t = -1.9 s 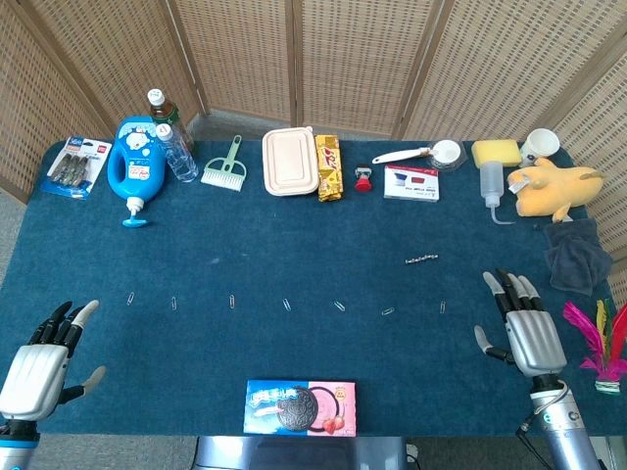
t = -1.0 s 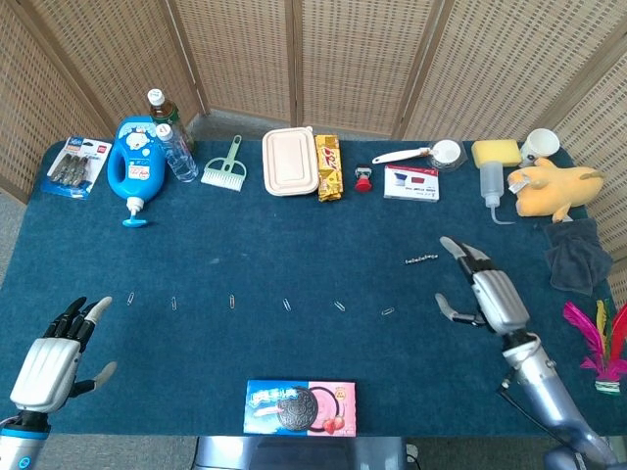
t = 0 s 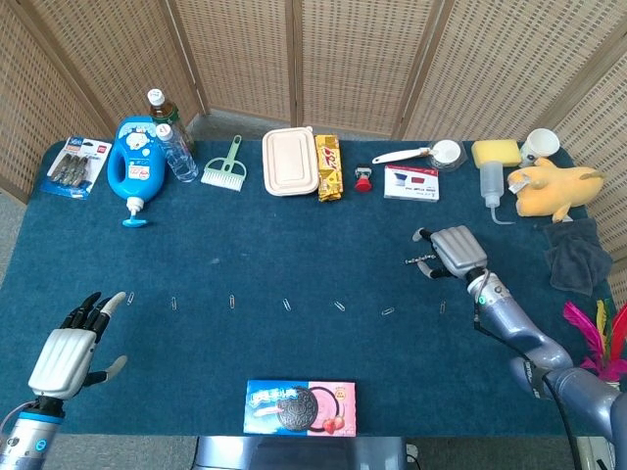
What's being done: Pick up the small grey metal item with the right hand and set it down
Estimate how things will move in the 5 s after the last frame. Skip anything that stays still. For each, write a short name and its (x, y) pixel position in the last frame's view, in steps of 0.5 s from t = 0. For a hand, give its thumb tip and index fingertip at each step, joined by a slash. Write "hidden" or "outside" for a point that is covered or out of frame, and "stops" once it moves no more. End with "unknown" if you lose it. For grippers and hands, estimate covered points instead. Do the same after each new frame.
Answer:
left robot hand: (125, 356)/(124, 293) (125, 355)/(124, 292) (125, 355)/(124, 291) (125, 354)/(123, 290) (124, 355)/(122, 291) (122, 355)/(120, 291) (121, 355)/(118, 291) (120, 355)/(116, 291) (117, 355)/(113, 291) stops
right robot hand: (419, 262)/(414, 239) (433, 253)/(415, 213) (442, 260)/(423, 216) (445, 265)/(430, 228) (440, 264)/(434, 246) (436, 261)/(432, 247) (433, 259)/(430, 248) (431, 258)/(429, 249) stops

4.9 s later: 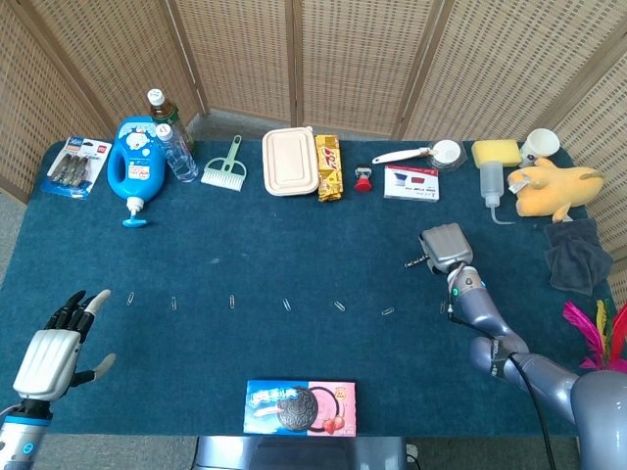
silver magnetic bead rod: (419, 260) (414, 257) (414, 266) (418, 279) (432, 291) (443, 300) (449, 303) (440, 293) (424, 268) (411, 254) (406, 256)
metal paper clip: (442, 307) (442, 307) (442, 307) (442, 307) (442, 307) (442, 307) (440, 306) (432, 295) (417, 271) (405, 257) (407, 264)
right robot hand: (429, 259)/(426, 253) (427, 257)/(425, 250) (425, 266)/(423, 259) (428, 278)/(427, 271) (441, 290)/(440, 284) (452, 299)/(451, 293) (456, 303)/(456, 297) (447, 292)/(446, 286) (430, 268)/(430, 262) (416, 254)/(417, 247) (424, 245)/(423, 203)

